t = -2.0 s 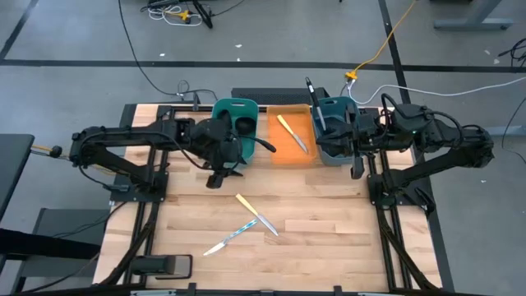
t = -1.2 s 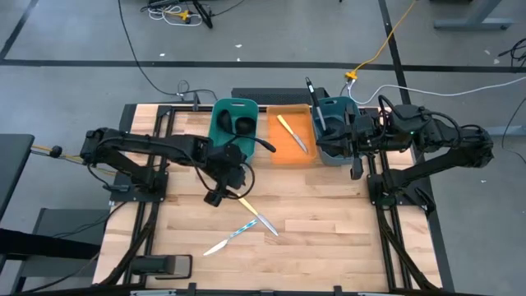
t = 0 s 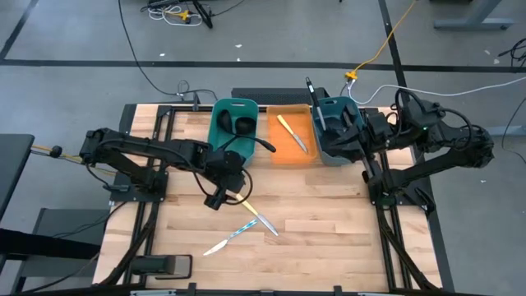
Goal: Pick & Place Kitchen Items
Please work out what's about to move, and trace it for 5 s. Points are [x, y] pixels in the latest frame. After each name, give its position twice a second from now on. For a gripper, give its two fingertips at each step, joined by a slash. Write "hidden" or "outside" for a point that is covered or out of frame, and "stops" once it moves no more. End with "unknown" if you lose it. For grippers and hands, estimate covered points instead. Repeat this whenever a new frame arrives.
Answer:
robot's left gripper: [244, 184]/[236, 199] [246, 185]/[237, 202] [249, 187]/[240, 203] [254, 191]/[244, 205] [255, 189]/[247, 204] [246, 191]/[237, 206] [242, 191]/[234, 204] [250, 193]/[241, 205] stops
robot's right gripper: [324, 150]/[324, 149] [323, 147]/[323, 146] [322, 148]/[322, 147] [321, 149]/[321, 148] [320, 150]/[320, 149] [319, 152]/[319, 151] [312, 150]/[312, 150] [303, 154]/[303, 153] stops

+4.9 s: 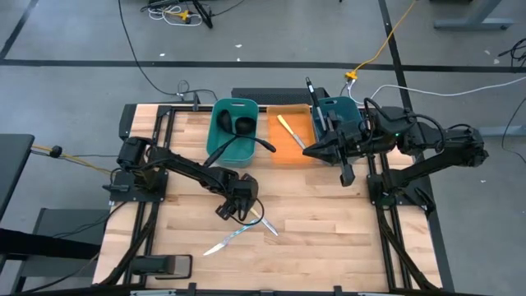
robot's left gripper: [248, 197]/[239, 208] [248, 200]/[239, 211] [245, 200]/[237, 210] [243, 201]/[238, 209] stops

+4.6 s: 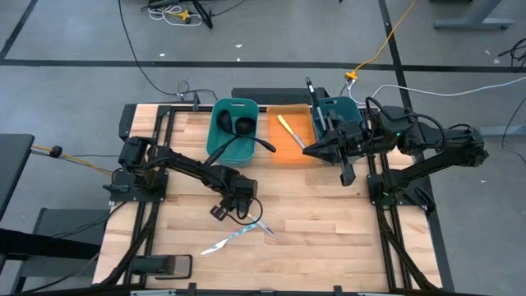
yellow-handled knife: [252, 216] [256, 212] [261, 208] [263, 202] [262, 193] [261, 185] [262, 168] [266, 141] [267, 124] [267, 111] [271, 106]
robot's left gripper: [238, 204]/[235, 207] [240, 200]/[238, 203] [242, 195]/[240, 199] [241, 189]/[239, 193] [238, 184]/[236, 189] [238, 177]/[237, 182] [244, 169]/[243, 175] [251, 146]/[251, 152] [252, 133]/[252, 138] [250, 123]/[251, 128] [254, 122]/[255, 126]

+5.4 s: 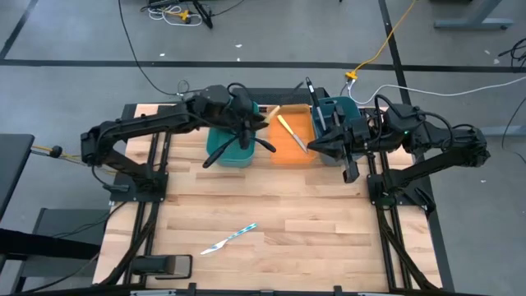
yellow-handled knife: [282, 104] [292, 99] [296, 94] [295, 95] [300, 105] [299, 109] [296, 94] [292, 86] [289, 89] [291, 91] [296, 103]
robot's left gripper: [267, 120]/[268, 125] [278, 116]/[279, 120] [277, 112]/[279, 116] [279, 113]/[281, 117] [282, 124]/[285, 127] [282, 128]/[285, 130] [281, 119]/[284, 122] [277, 107]/[280, 109] [272, 111]/[275, 114] [276, 112]/[279, 114] [279, 126]/[282, 128]
robot's right gripper: [308, 146]/[308, 146] [324, 135]/[324, 134] [333, 132]/[333, 132] [333, 133]/[333, 133] stops

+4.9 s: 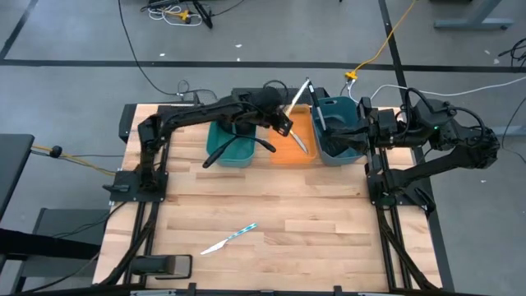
yellow-handled knife: [296, 99] [298, 118] [295, 123] [294, 122] [294, 121] [294, 121] [294, 120] [295, 123] [295, 126] [294, 130] [292, 135]
robot's left gripper: [280, 122]/[283, 124] [282, 135]/[285, 137] [282, 138]/[285, 140] stops

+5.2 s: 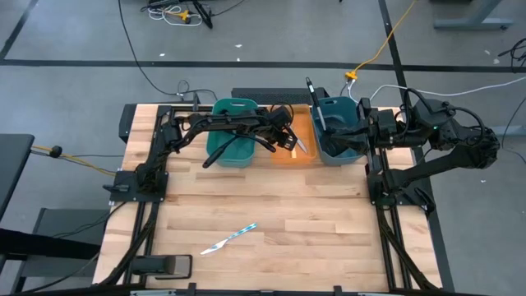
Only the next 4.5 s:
robot's left gripper: [281, 140]/[285, 142] [283, 143]/[287, 145] [284, 131]/[288, 134] [287, 135]/[288, 136] [289, 132]/[289, 132] [286, 122]/[286, 122] [285, 118]/[285, 118] [268, 112]/[268, 112] [253, 125]/[253, 125] [245, 146]/[245, 146]
robot's right gripper: [331, 138]/[331, 137] [331, 138]/[331, 137] [331, 138]/[331, 137] [331, 138]/[331, 137] [331, 137]/[331, 137] [331, 137]/[331, 137] [331, 136]/[331, 135] [330, 133]/[330, 133] [329, 135]/[329, 135] [320, 145]/[320, 145]

